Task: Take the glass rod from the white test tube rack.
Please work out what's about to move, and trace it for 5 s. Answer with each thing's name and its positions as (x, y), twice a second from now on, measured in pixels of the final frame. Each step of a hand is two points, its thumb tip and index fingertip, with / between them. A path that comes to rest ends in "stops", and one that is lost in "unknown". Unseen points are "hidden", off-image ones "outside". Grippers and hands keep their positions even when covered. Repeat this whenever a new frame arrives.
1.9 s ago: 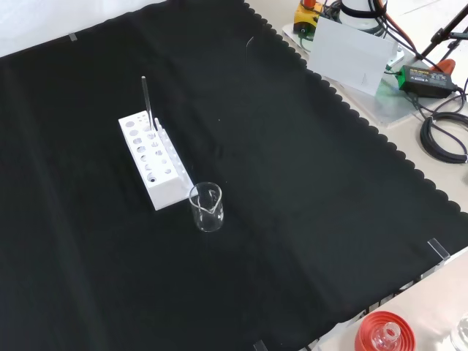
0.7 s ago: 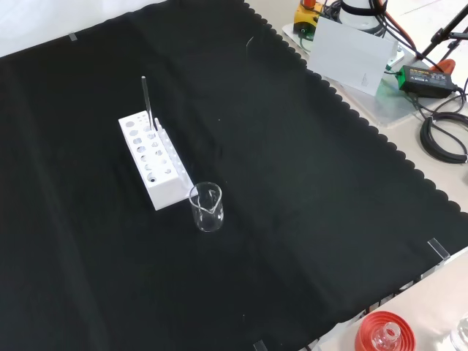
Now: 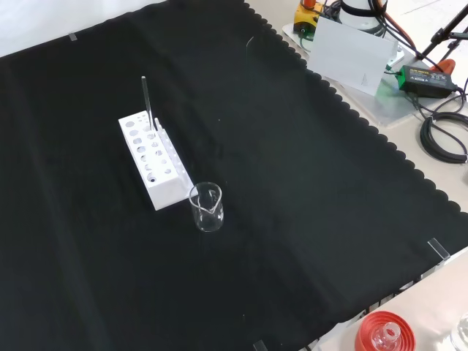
white five-fingered robot hand: outside outside outside outside outside (194, 14)/(129, 7) (181, 33)/(118, 30) (174, 50)/(113, 50) (168, 60)/(108, 61) (165, 69)/(107, 71) (163, 80)/(107, 82)

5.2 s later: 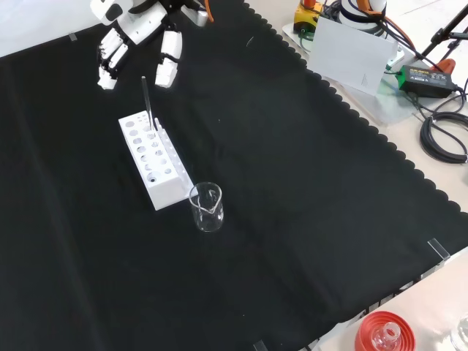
clear glass rod: (149, 114) (149, 114) (149, 114) (150, 114) (151, 115) (151, 115) (150, 114) (148, 112) (147, 107) (144, 95) (141, 81)
white five-fingered robot hand: (162, 84)/(107, 86) (168, 83)/(115, 90) (173, 92)/(123, 101) (172, 99)/(129, 109) (170, 99)/(136, 110) (163, 96)/(142, 104) (153, 93)/(145, 96) (153, 91)/(143, 94) (154, 86)/(143, 90) (151, 72)/(140, 75) (151, 55)/(139, 59)

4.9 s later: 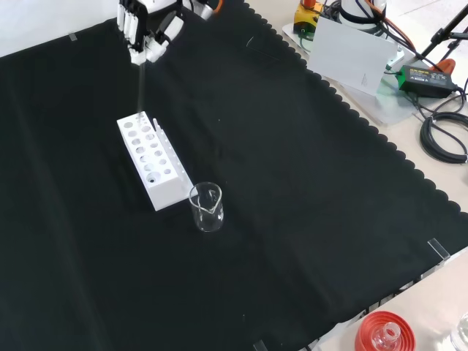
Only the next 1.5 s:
clear glass rod: (141, 83) (139, 73) (137, 67) (134, 61)
white five-fingered robot hand: (151, 58)/(139, 61) (151, 45)/(138, 48) (149, 41)/(137, 43) (146, 37)/(134, 39)

